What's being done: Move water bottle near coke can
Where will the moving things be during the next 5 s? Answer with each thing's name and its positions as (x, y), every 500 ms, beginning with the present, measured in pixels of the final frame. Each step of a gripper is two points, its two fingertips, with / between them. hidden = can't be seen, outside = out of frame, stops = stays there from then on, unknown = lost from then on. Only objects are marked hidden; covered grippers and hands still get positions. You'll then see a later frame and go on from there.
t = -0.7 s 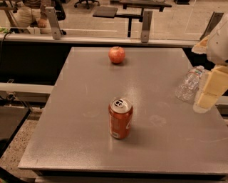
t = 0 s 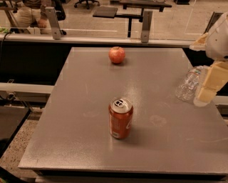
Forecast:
clear plastic water bottle: (190, 84) (190, 84) (190, 84) (190, 84) (190, 84) (189, 83) (186, 82) (181, 80) (175, 84) (169, 89) (165, 94)
robot gripper with yellow fingers: (190, 48)/(199, 105) (186, 48)/(204, 100) (180, 50)/(208, 97) (174, 55)/(211, 93) (172, 60)/(213, 92) (177, 70)/(203, 89) (178, 73)/(195, 88) (175, 73)/(189, 86) (170, 76)/(183, 90) (165, 81)/(178, 96) (161, 86)/(173, 103)

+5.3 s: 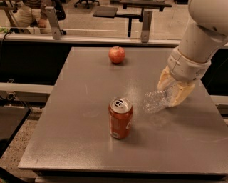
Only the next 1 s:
clear plastic water bottle: (162, 98) (158, 103) (149, 103)
robot gripper with yellow fingers: (158, 89)/(170, 106) (154, 90)/(172, 115) (144, 80)/(182, 125)

